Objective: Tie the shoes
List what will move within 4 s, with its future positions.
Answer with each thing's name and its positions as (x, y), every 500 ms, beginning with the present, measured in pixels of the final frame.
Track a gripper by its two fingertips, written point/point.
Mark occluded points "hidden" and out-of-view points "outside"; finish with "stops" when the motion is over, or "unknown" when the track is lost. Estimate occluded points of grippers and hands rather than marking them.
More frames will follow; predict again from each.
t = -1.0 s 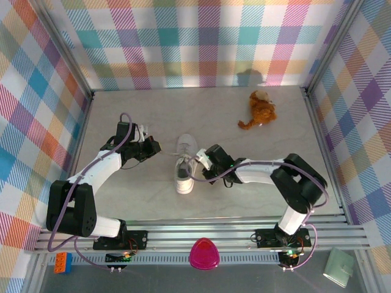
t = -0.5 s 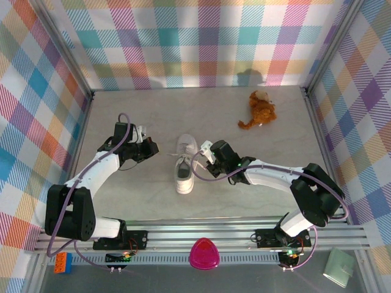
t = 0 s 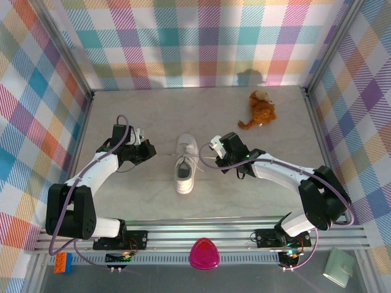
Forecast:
robot's left gripper: (155, 152)/(155, 152) (154, 159)/(154, 158) (153, 161)/(154, 160) (140, 147)/(147, 143) (118, 140)/(137, 135) (114, 160)/(135, 155) (119, 154)/(140, 152) (126, 145)/(146, 144) (126, 144)/(146, 143)
robot's right gripper: (220, 157)/(221, 157) (220, 159)/(221, 158) (219, 161)/(220, 160) (222, 152)/(231, 146) (241, 145)/(263, 137) (261, 159)/(283, 157) (260, 145)/(281, 145) (258, 141)/(278, 141) (258, 141)/(278, 140)

